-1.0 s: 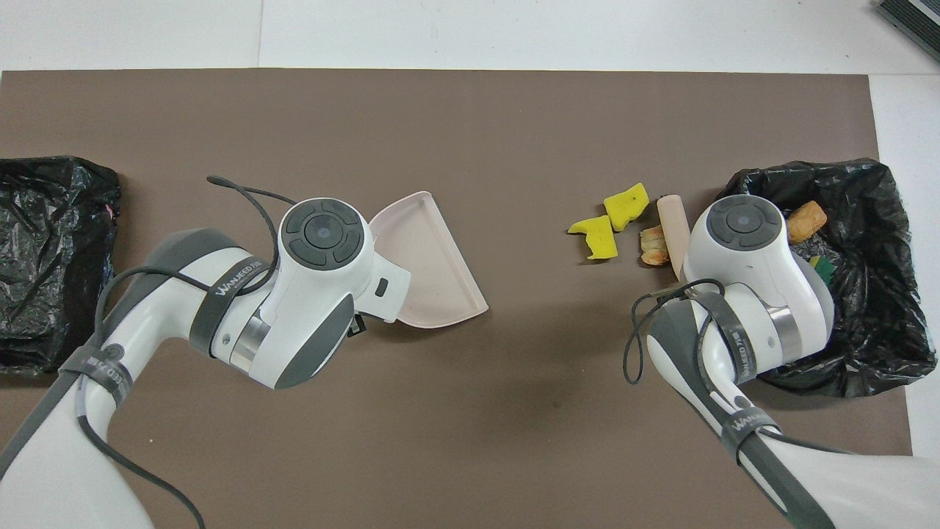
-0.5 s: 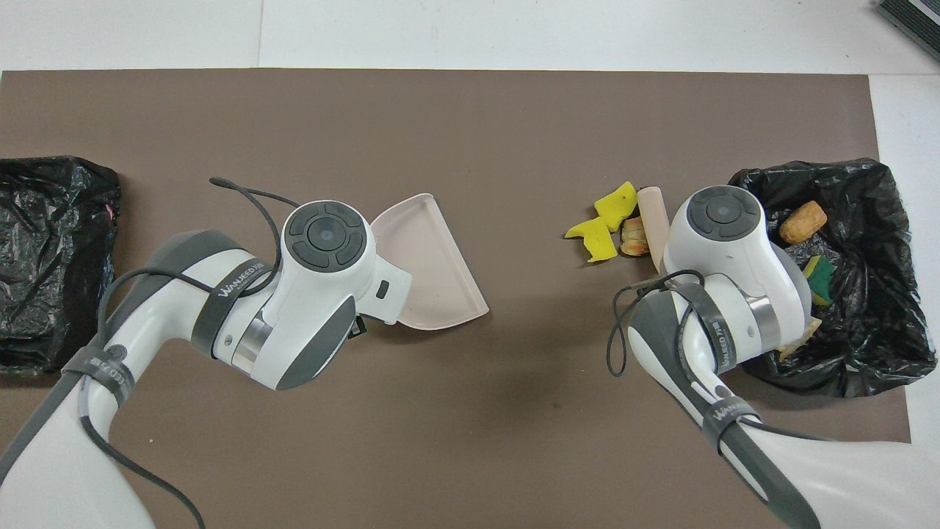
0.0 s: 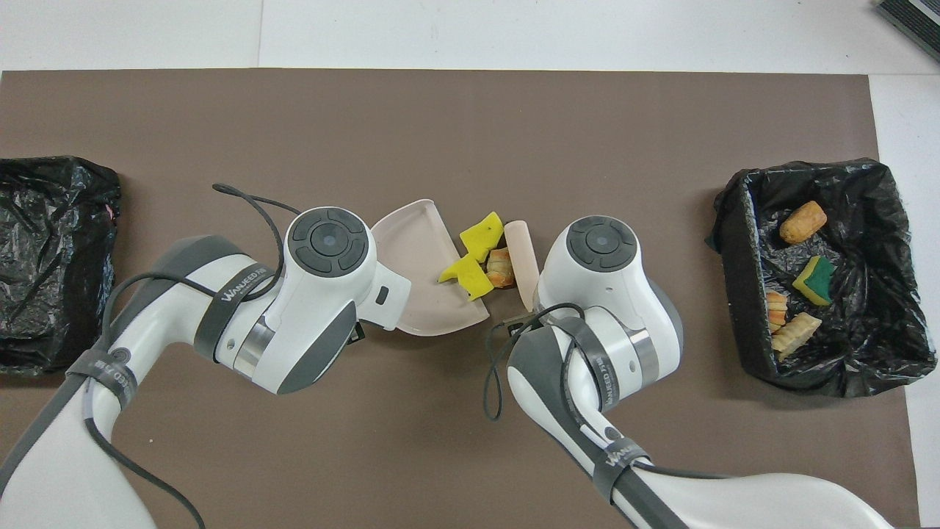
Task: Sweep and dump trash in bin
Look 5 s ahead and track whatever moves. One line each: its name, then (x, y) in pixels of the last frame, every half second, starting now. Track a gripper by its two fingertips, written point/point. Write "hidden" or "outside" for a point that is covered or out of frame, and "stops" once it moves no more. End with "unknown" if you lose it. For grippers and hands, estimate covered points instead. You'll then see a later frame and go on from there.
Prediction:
beige dustpan: (416, 273) (415, 274) (407, 275) (357, 255) (163, 235) (28, 218) (0, 213) hidden hidden hidden hidden
beige hand brush: (529, 288) (472, 322) (489, 340) (511, 355) (468, 401) (426, 437) (411, 452) (409, 459) stops
notched yellow sponge piece: (467, 275) (412, 303) (400, 301) (341, 279) (149, 264) hidden hidden hidden hidden hidden hidden
yellow sponge wedge: (482, 235) (427, 262) (436, 268) (394, 252) (218, 239) (66, 225) (14, 221) (4, 244) hidden hidden hidden
striped bread piece: (499, 267) (437, 300) (431, 306) (382, 293) (201, 286) (54, 274) (6, 264) hidden hidden (3, 346) (6, 347)
robot's left gripper: (342, 314)/(335, 297) (342, 313)/(334, 295) (341, 308)/(336, 290) (268, 281)/(264, 259) (57, 265)/(56, 238) outside outside outside outside outside outside
robot's right gripper: (549, 338)/(535, 342) (482, 379)/(467, 382) (514, 404)/(498, 407) (532, 426)/(515, 429) (487, 469)/(469, 469) (441, 505)/(425, 505) (437, 516)/(399, 518) (465, 491)/(403, 495) (546, 387)/(482, 409) (640, 286)/(577, 317) (757, 251)/(686, 274)

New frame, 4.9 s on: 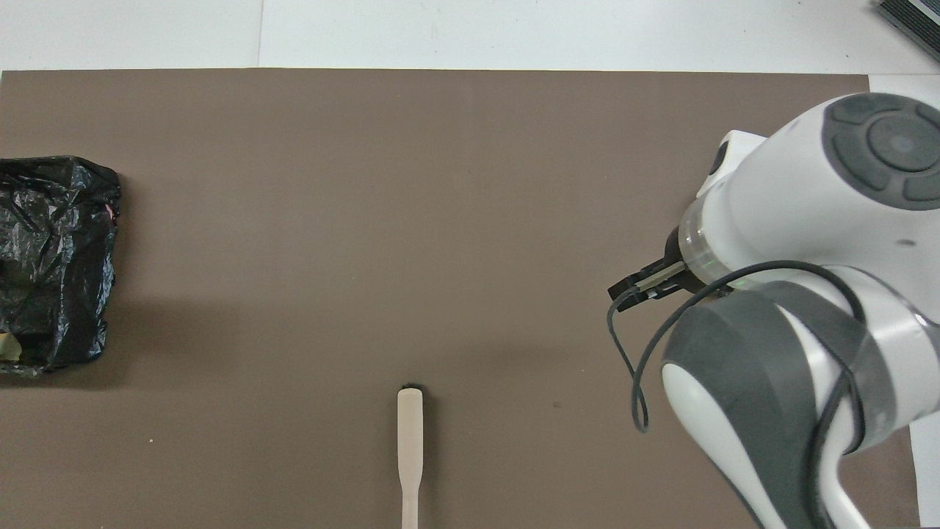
beige dustpan: hidden hidden hidden (67, 171) (287, 169) (373, 185) (408, 198) stops
yellow sponge wedge: hidden hidden (3, 231) hidden hidden (3, 212) (3, 212) (3, 212) (3, 212) hidden (3, 212)
robot's left gripper: outside outside outside (54, 215)/(41, 194) (240, 239)/(221, 228) (369, 249)/(349, 246) (417, 259)/(398, 258) (427, 256)/(386, 257) (332, 227)/(267, 230) (187, 263)/(105, 256) (114, 280)/(23, 276)
robot's right gripper: (732, 256)/(662, 283) (835, 238)/(758, 251) (923, 245)/(845, 244) (930, 248)/(852, 244) (919, 250)/(841, 248) stops

